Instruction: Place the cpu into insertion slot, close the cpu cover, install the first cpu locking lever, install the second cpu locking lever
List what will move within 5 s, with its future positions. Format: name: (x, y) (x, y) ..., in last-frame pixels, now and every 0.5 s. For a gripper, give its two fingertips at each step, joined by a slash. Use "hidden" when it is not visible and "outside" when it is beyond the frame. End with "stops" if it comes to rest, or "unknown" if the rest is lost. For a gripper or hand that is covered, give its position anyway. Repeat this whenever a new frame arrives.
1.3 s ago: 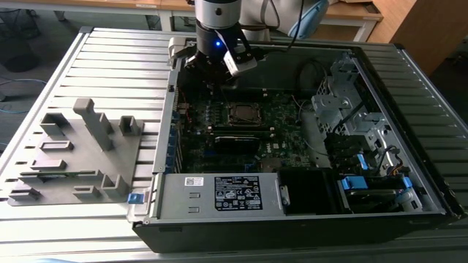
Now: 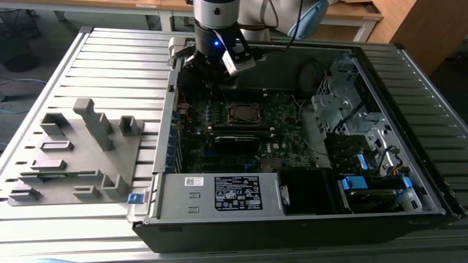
metal CPU locking lever: (223, 94) (223, 94) (223, 94) (223, 94) (223, 94) (223, 94) (224, 94) (226, 94) (230, 95) (235, 96) (239, 97)
gripper: (219, 95)/(219, 95) (218, 93)/(218, 93) (218, 90)/(218, 90) (218, 89)/(217, 89) (216, 89)/(216, 89) (216, 87)/(216, 87) (217, 86)/(216, 86) (219, 86)/(219, 86) (224, 86)/(224, 86) (228, 86)/(228, 86) (231, 86)/(231, 86)

